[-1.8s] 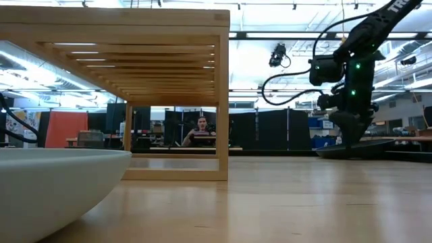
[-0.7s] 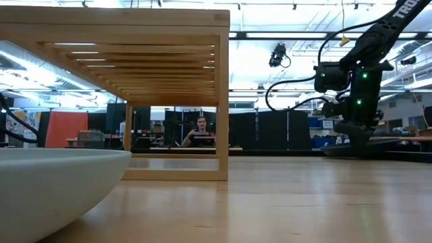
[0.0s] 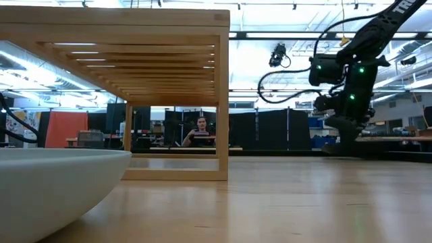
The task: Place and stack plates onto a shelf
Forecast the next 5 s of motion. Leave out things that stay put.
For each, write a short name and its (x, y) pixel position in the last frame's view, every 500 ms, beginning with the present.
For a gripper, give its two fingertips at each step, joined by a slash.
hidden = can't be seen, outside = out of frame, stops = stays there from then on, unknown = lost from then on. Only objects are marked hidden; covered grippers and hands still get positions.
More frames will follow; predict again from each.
green plate: (358, 149) (326, 131) (295, 109) (267, 68) (248, 31) (236, 8) (235, 1) (237, 0) (238, 0) (232, 0) (225, 0)
robot's right gripper: (345, 150)/(345, 149) (311, 127)/(311, 127) (281, 95)/(282, 95) (259, 47)/(259, 47) (245, 1)/(245, 2) outside outside outside outside outside outside

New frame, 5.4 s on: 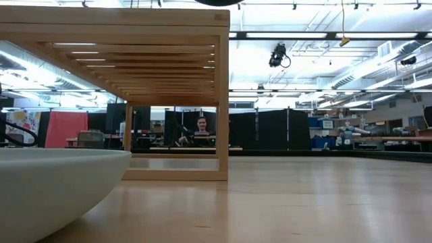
green plate: (219, 0) (214, 0) (190, 3) (166, 7) (157, 18) (151, 29) (151, 36) stops

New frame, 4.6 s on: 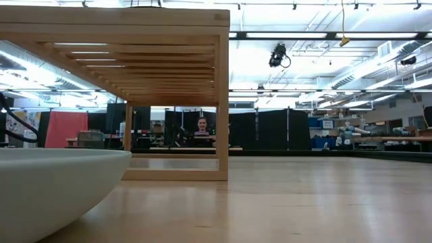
white plate: (13, 196) (13, 196) (13, 196) (13, 196) (13, 196) (10, 193) (4, 189) hidden hidden hidden hidden
robot's right gripper: outside outside outside outside outside outside outside outside outside outside (234, 37)/(235, 39)

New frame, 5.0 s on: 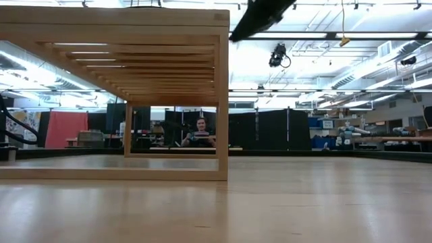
green plate: (151, 36) (146, 34) (142, 31) (141, 30) (141, 30) (142, 30) (140, 30) (138, 30) (138, 30) (140, 30) (142, 30)
white plate: hidden hidden hidden hidden hidden (146, 0) (147, 4) (149, 9) (147, 17) (146, 20) (144, 22)
robot's left gripper: outside outside outside outside outside (116, 25)/(117, 24) (107, 40)/(109, 38) (107, 40)/(110, 37) (106, 42)/(114, 34) (106, 30)/(113, 21) (100, 28)/(107, 19)
robot's right gripper: (234, 37)/(235, 39) (218, 65)/(220, 64) (217, 53)/(217, 54) (245, 34)/(245, 35) (269, 10)/(268, 15) (271, 7)/(268, 14) (271, 8)/(268, 15) (271, 8)/(268, 15) stops

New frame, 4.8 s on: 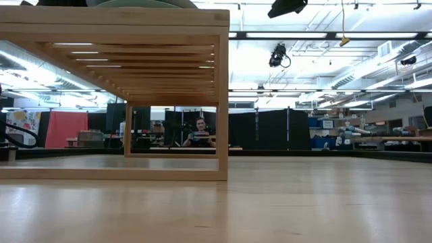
robot's left gripper: (101, 27)/(108, 18) (107, 41)/(114, 33) (103, 29)/(110, 21) (111, 12)/(113, 2) outside outside (97, 20)/(92, 14) (108, 42)/(104, 38) (109, 50)/(106, 48) (109, 54)/(107, 53) (108, 53)/(105, 51)
robot's right gripper: (273, 11)/(270, 17) (273, 11)/(270, 17) (273, 11)/(270, 17) (269, 7)/(267, 14) outside/(259, 3) outside outside outside outside (341, 1)/(333, 14) (336, 32)/(330, 43)

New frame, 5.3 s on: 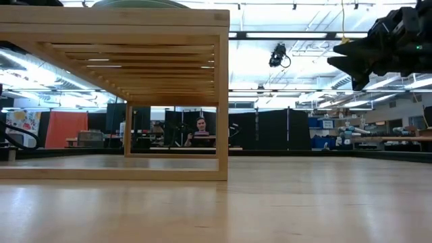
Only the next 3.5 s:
green plate: (144, 30) (145, 30) (146, 30) (149, 30) (150, 30) stops
white plate: (142, 24) (145, 24) (148, 24) (151, 24) (152, 24) stops
robot's left gripper: (108, 54)/(105, 52) (105, 53)/(101, 50) (107, 46)/(101, 42) (109, 43)/(104, 40) (115, 55)/(110, 53) (115, 63)/(110, 60) (115, 51)/(111, 47) (115, 50)/(111, 45)
robot's right gripper: (331, 51)/(326, 61) (331, 52)/(326, 61) (331, 52)/(326, 61) (331, 53)/(326, 61) (331, 60)/(326, 68) stops

